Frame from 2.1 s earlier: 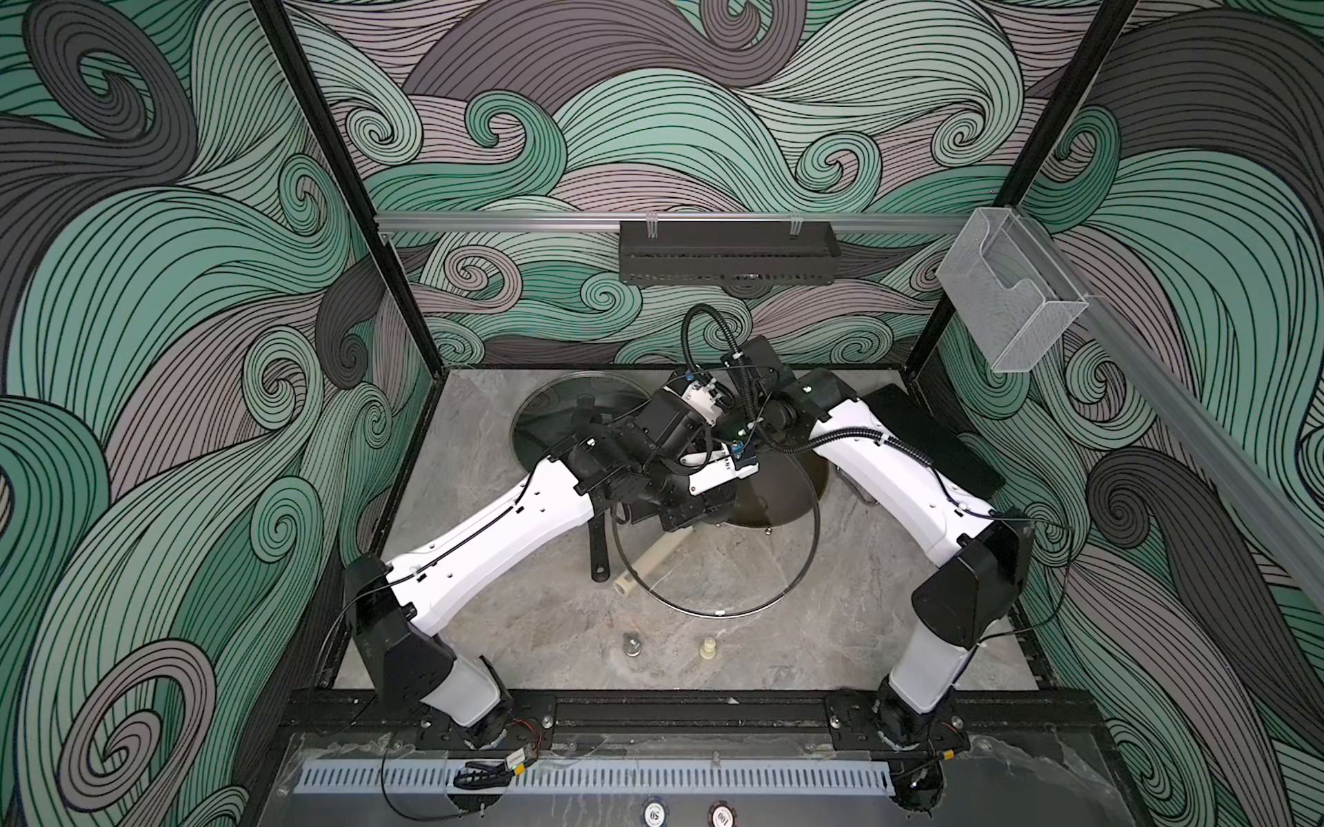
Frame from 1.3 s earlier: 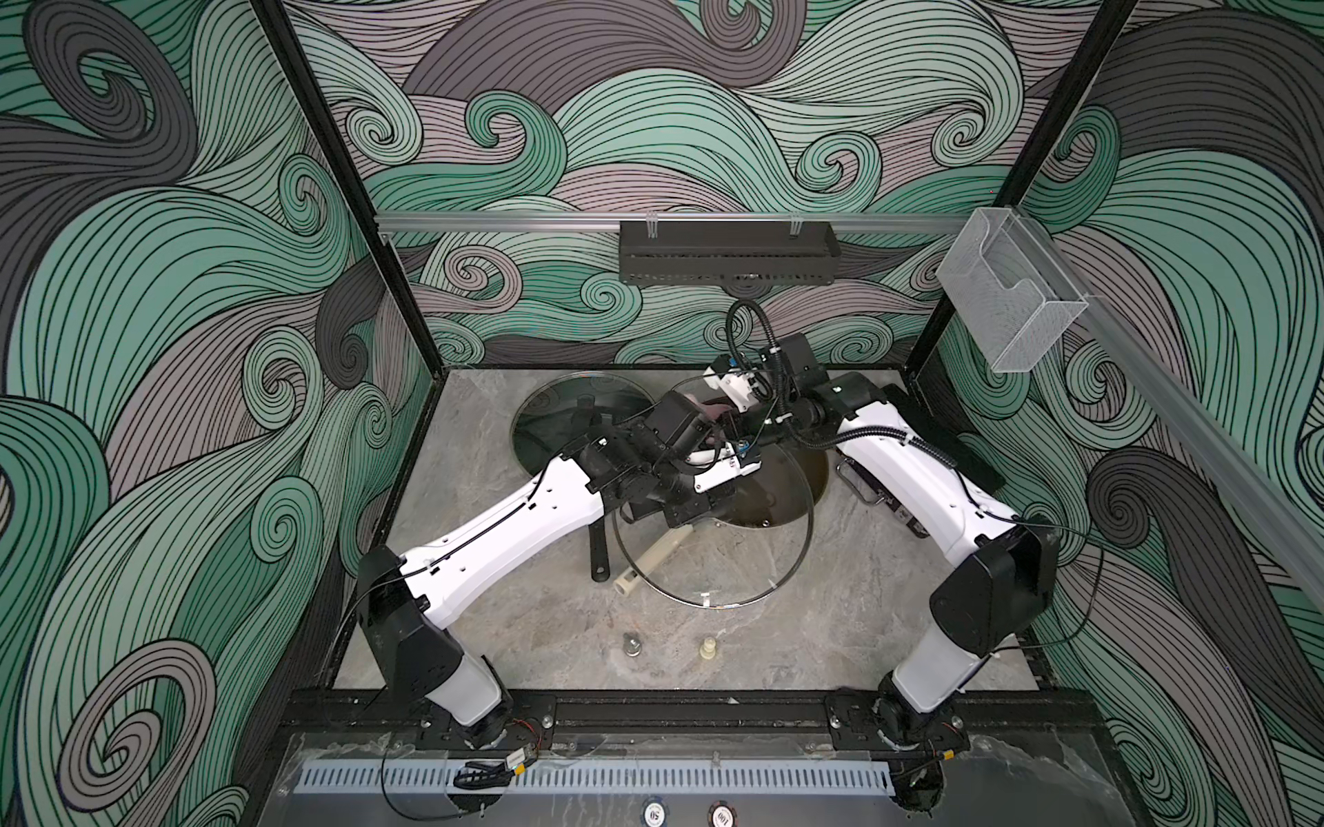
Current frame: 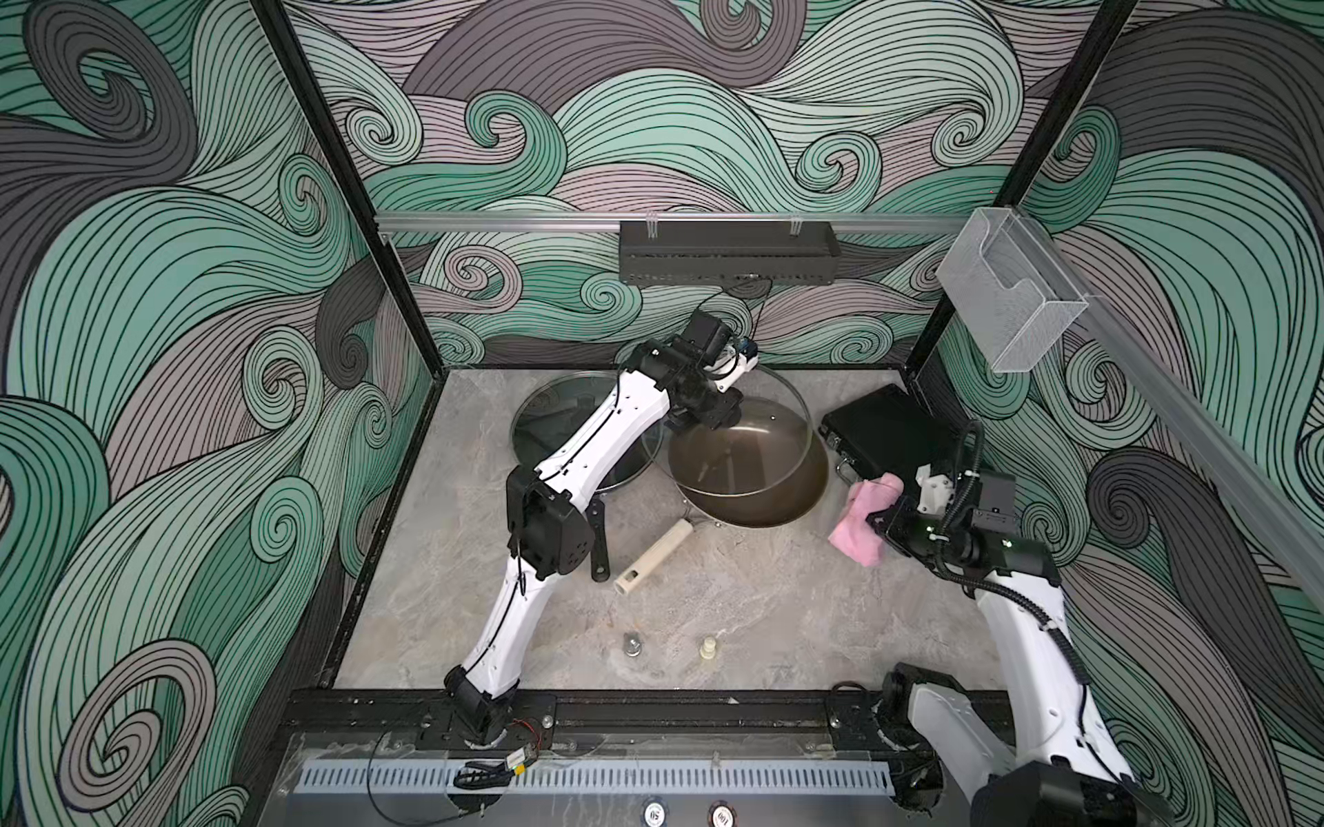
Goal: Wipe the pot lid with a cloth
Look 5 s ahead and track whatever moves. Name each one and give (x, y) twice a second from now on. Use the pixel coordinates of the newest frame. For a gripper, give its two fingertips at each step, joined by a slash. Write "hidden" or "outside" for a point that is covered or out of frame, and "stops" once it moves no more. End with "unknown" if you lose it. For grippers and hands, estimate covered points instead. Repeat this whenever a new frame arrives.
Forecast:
glass lid of brown pan: (741, 432) (743, 439) (748, 448) (749, 456) stops
pink cloth: (865, 519) (858, 538) (853, 551) (851, 552) (847, 553) (846, 554) (846, 554) (846, 554) (846, 553) (847, 537) (856, 483)
left gripper: (724, 426)/(739, 418) (731, 434)/(746, 426) (739, 443)/(755, 435) (743, 450)/(760, 442) (745, 453)/(761, 445) (745, 455)/(761, 447) (744, 456)/(761, 446) (742, 458)/(761, 445) (736, 453)/(758, 439) (713, 425)/(737, 407) (611, 406)/(641, 394)
right gripper: (869, 515)/(867, 523) (861, 534)/(859, 542) (857, 547)/(855, 555) (853, 548)/(851, 556) (850, 548)/(848, 556) (848, 548)/(848, 556) (848, 548)/(848, 556) (848, 548)/(848, 556) (848, 547)/(847, 555) (850, 531)/(847, 539) (858, 479)/(856, 487)

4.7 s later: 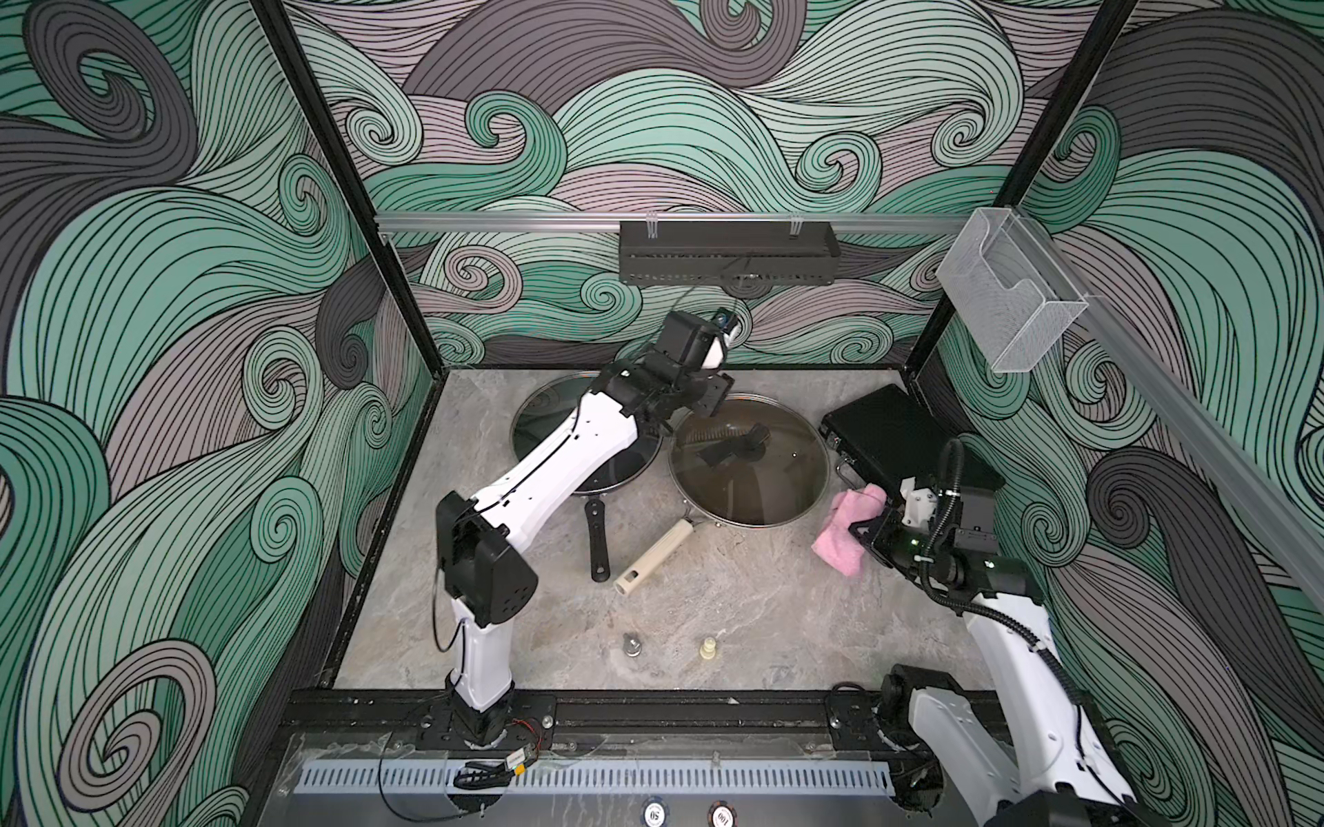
pink cloth: (848, 529) (856, 465) (839, 434) (825, 411) (820, 411) stops
left gripper: (703, 413)/(728, 393) (582, 402)/(613, 394) (568, 397)/(601, 391) (561, 399)/(596, 395) (566, 407)/(598, 403) (569, 412)/(600, 410) (572, 418)/(600, 416) stops
right gripper: (850, 523)/(848, 531) (858, 461)/(856, 469) (841, 430)/(839, 438) (827, 407)/(825, 416) (822, 406)/(820, 414) stops

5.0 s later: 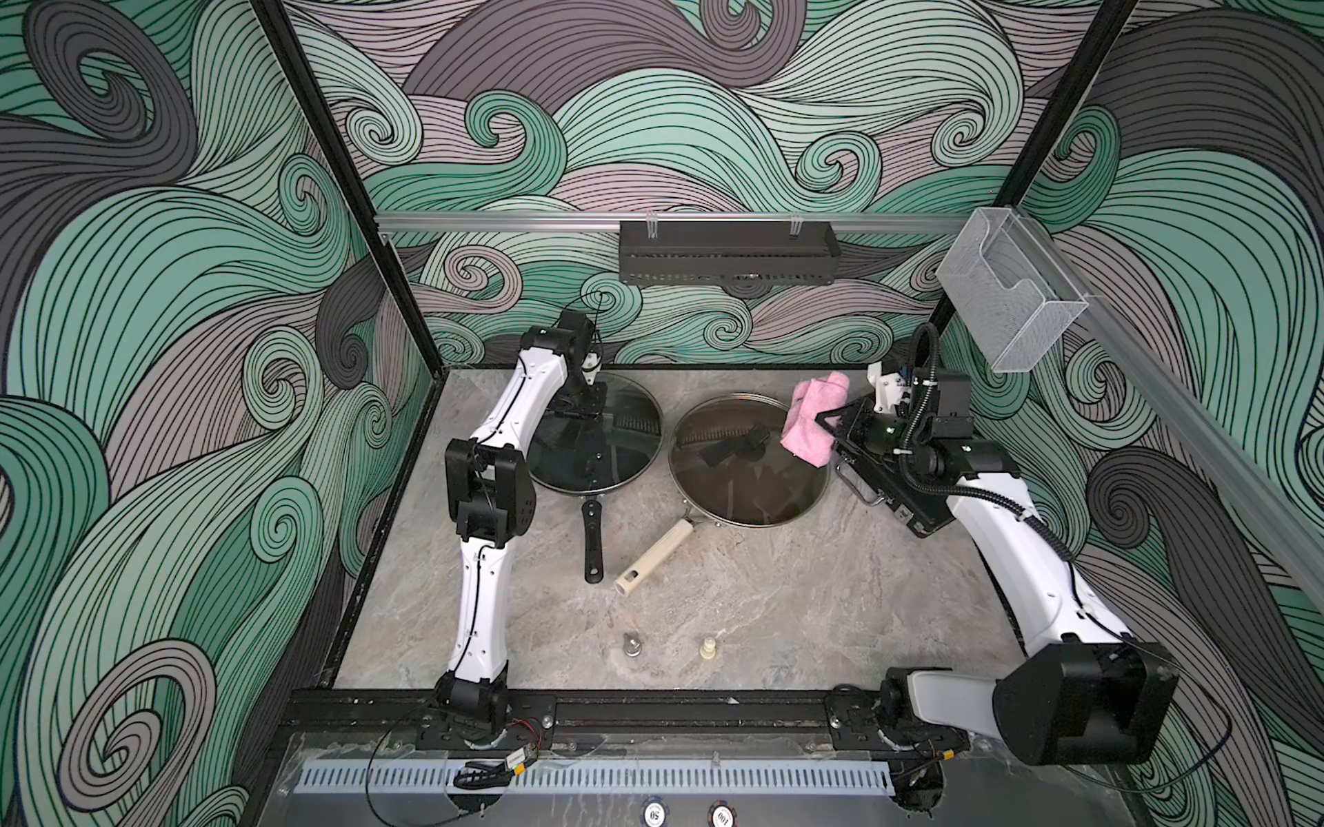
glass lid of black pan: (590, 432) (590, 432) (591, 430) (593, 416) (604, 432) (639, 418) (656, 409) (668, 397) (691, 360) (685, 372) (685, 377)
pink cloth: (815, 418) (815, 418) (815, 418) (811, 418) (762, 433) (703, 427) (683, 397) (668, 366) (664, 380) stops
left gripper: (581, 420)/(598, 418) (583, 419)/(600, 417) (583, 418)/(600, 416) (582, 408)/(599, 402) (589, 427)/(595, 411) (614, 423)/(616, 406) (627, 413)/(627, 397) (641, 401)/(641, 385) (662, 368)/(660, 351) (658, 378)/(657, 361) (657, 382)/(657, 366)
right gripper: (815, 413)/(815, 422) (815, 413)/(815, 422) (815, 413)/(815, 422) (813, 414)/(813, 422) (766, 429)/(766, 438) (707, 425)/(707, 433) (687, 395)/(687, 403) (670, 364)/(670, 372) (660, 376)/(660, 385) (673, 383)/(673, 393) (671, 376)/(671, 386)

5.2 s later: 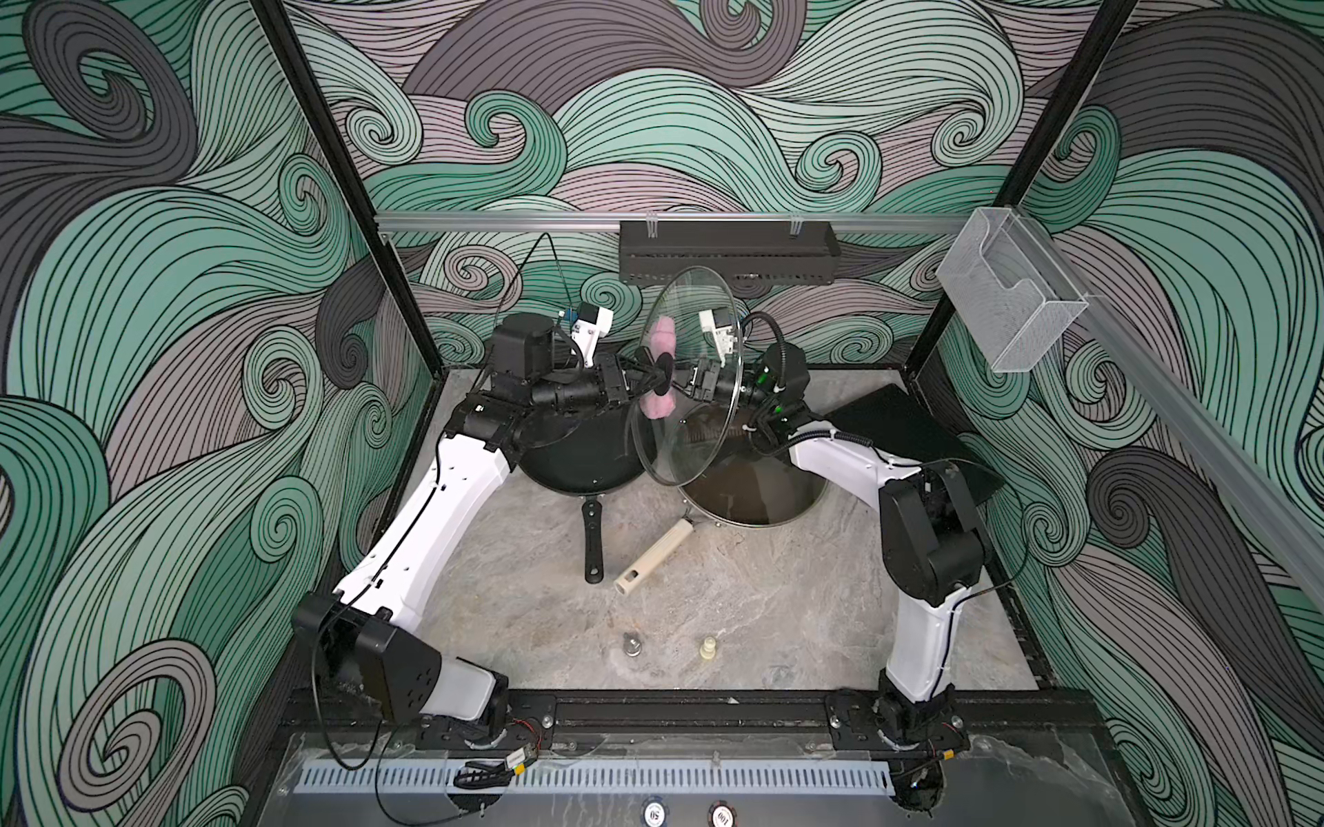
glass lid of black pan: (687, 376) (688, 365) (678, 375) (672, 391) (677, 408) (681, 410) (689, 395) stops
pink cloth: (660, 368) (657, 411) (676, 406) (685, 383) (676, 353) (666, 344) (659, 356) (648, 422) (658, 407) (660, 347) (658, 347)
left gripper: (658, 382)/(658, 366) (657, 371)/(655, 354) (648, 381)/(648, 365) (643, 394)/(643, 378) (650, 410)/(650, 393) (654, 415)/(654, 398) (658, 400)/(656, 384) stops
right gripper: (664, 366)/(664, 376) (661, 407)/(661, 417) (682, 402)/(682, 412) (692, 379)/(691, 388) (680, 347)/(678, 357) (672, 342)/(669, 352) (659, 359)/(657, 369) (645, 413)/(645, 422) (662, 407)/(662, 418) (664, 351)/(662, 362) (658, 354)/(656, 364)

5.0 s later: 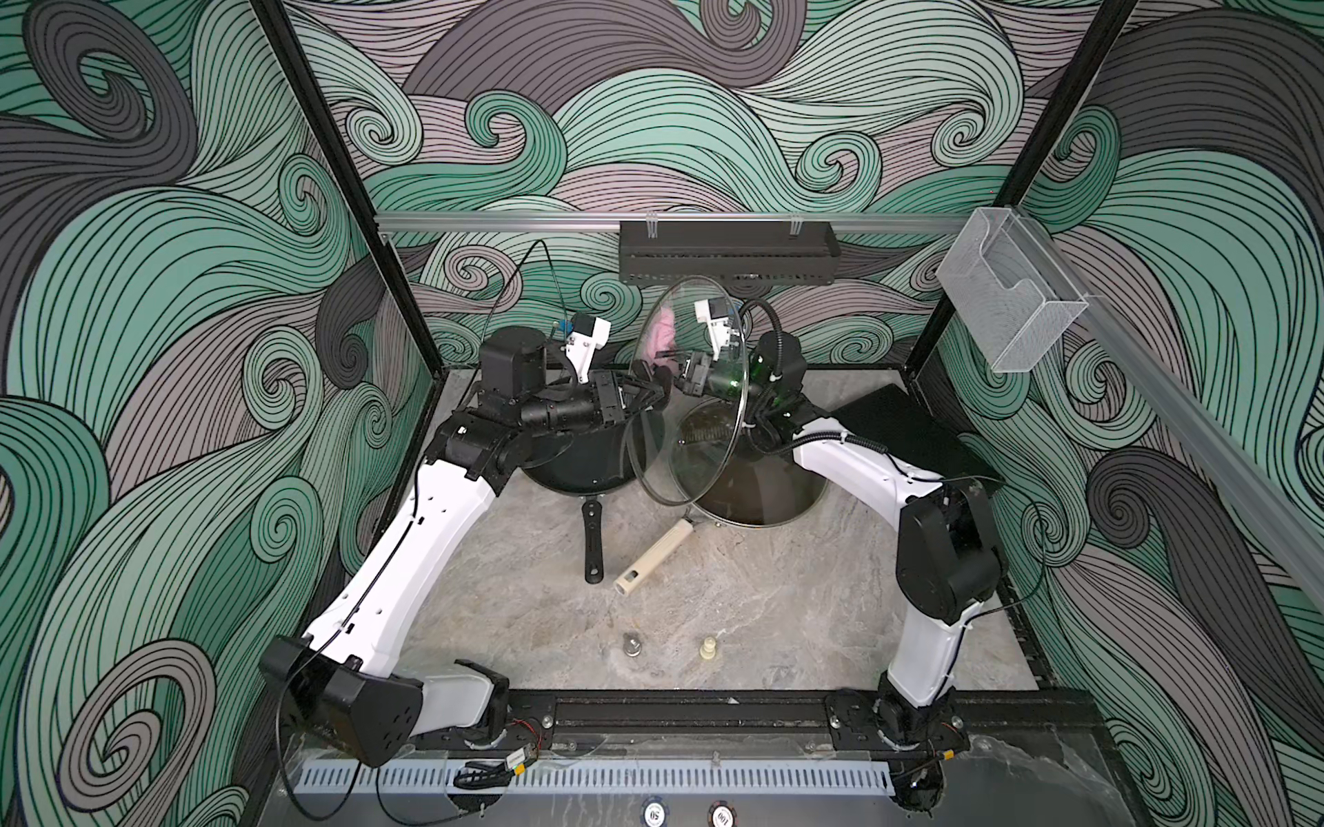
glass lid of black pan: (687, 391) (691, 374) (684, 377) (677, 388) (683, 401) (684, 396) (682, 371) (672, 389) (668, 413) (676, 407) (664, 399)
pink cloth: (658, 347) (652, 412) (666, 414) (691, 394) (687, 353) (663, 360) (646, 413) (679, 411) (689, 372) (656, 368) (643, 428)
left gripper: (656, 397)/(654, 380) (659, 378)/(658, 362) (653, 381)/(653, 365) (646, 391)/(646, 375) (654, 402)/(654, 385) (655, 400)/(654, 384) (651, 377)/(649, 361) (641, 391)/(639, 374) (635, 424)/(635, 407) (643, 418)/(641, 401) (635, 403)/(633, 387)
right gripper: (658, 354)/(656, 364) (651, 402)/(651, 412) (674, 412)/(672, 422) (701, 390)/(701, 400) (693, 351)/(691, 361) (662, 356)/(661, 366) (644, 402)/(644, 412) (689, 411)/(689, 422) (691, 370)/(689, 378) (648, 368)/(645, 376) (650, 422)/(650, 432)

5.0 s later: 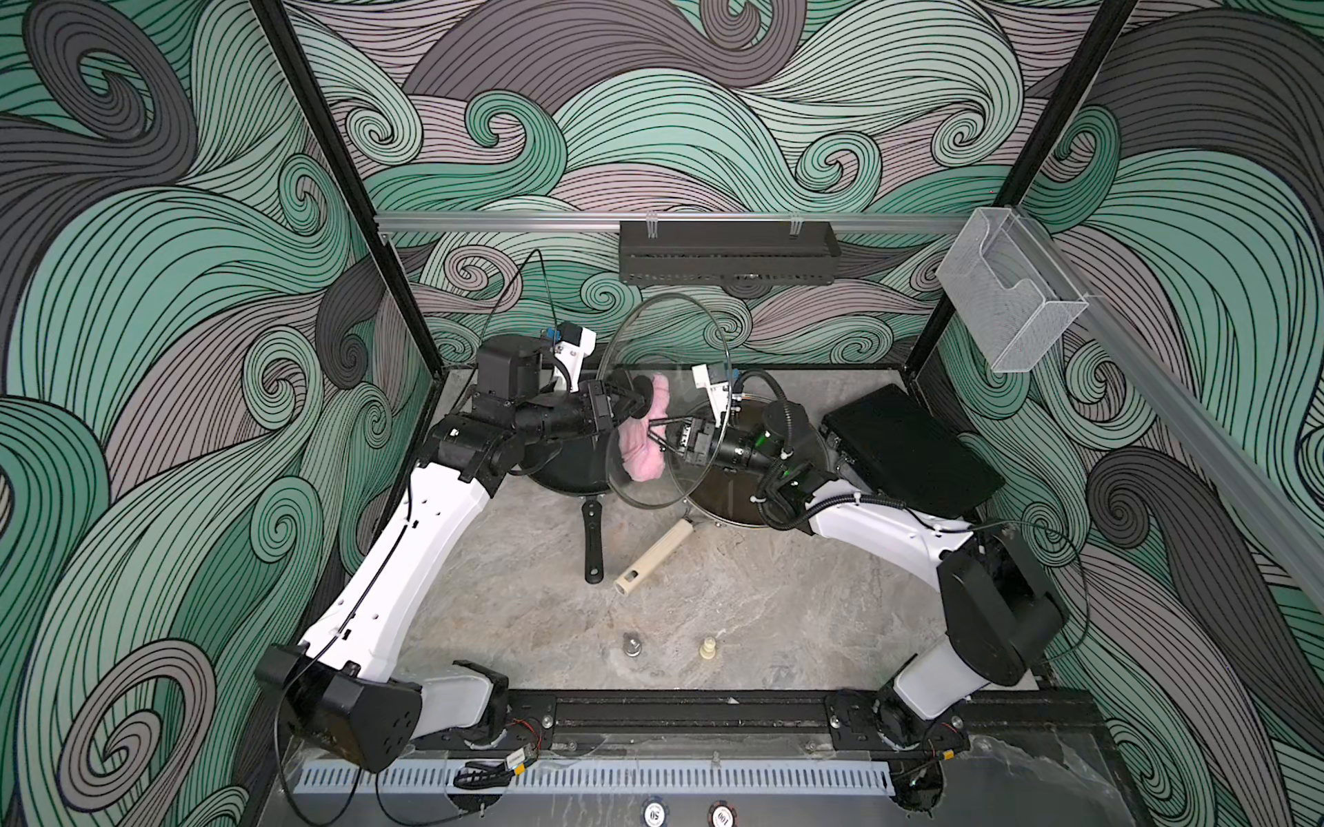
glass lid of black pan: (664, 399) (652, 418) (640, 437) (623, 460) (606, 481) (596, 490) (594, 496) (593, 496) (599, 504) (617, 524) (627, 538)
pink cloth: (643, 428) (702, 431) (755, 433) (724, 452) (668, 477) (650, 476) (648, 483) (654, 485) (657, 488) (661, 458) (656, 440)
left gripper: (635, 403)/(633, 387) (621, 424)/(622, 408) (612, 440)/(614, 423) (600, 457)/(604, 440) (590, 476)/(596, 459) (584, 486)/(591, 469) (581, 492)/(590, 476) (581, 492)/(589, 476) (587, 497)/(595, 480) (606, 512)/(614, 495) (619, 523)/(627, 507)
right gripper: (650, 422)/(650, 432) (706, 427)/(706, 437) (748, 428)/(748, 436) (716, 449)/(717, 458) (655, 474)/(657, 483) (638, 474)/(640, 483) (638, 483)/(640, 491) (644, 485)/(646, 493) (646, 486)/(648, 494) (649, 456)/(651, 464) (641, 438)/(643, 447)

